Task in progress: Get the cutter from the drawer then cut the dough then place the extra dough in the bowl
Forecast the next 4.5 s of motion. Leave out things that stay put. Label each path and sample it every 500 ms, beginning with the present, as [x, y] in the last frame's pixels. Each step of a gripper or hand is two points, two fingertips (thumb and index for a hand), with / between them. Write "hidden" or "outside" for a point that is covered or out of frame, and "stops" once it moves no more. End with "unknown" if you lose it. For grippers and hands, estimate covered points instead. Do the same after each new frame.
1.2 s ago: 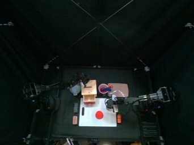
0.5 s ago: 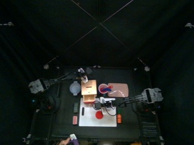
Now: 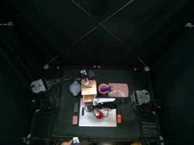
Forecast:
wooden drawer with red front: [89, 98] [89, 96] [88, 94] [88, 93] [88, 94] [88, 95] [88, 95] [88, 93] stops
hand on the left: [72, 140]/[68, 143] [74, 140]/[69, 143] [74, 139]/[69, 142] [75, 139]/[69, 142] [75, 139]/[69, 142] [75, 139]/[69, 142] [75, 139]/[70, 141] [75, 138]/[70, 141] [75, 136]/[70, 139] [75, 135]/[70, 137]
robot's left gripper: [90, 76]/[91, 80] [92, 77]/[92, 81] [92, 77]/[93, 80] [93, 77]/[94, 80] [93, 77]/[94, 80] [93, 77]/[94, 80] [93, 77]/[94, 80] [94, 77]/[94, 80] [94, 76]/[95, 80] [96, 74]/[96, 78]
robot's right gripper: [89, 110]/[89, 110] [86, 108]/[86, 107] [85, 101]/[85, 101] [85, 100]/[85, 100] [85, 103]/[85, 102] [86, 111]/[86, 110] [87, 105]/[87, 105] [85, 100]/[85, 99] [84, 98]/[84, 97] [85, 96]/[85, 95]

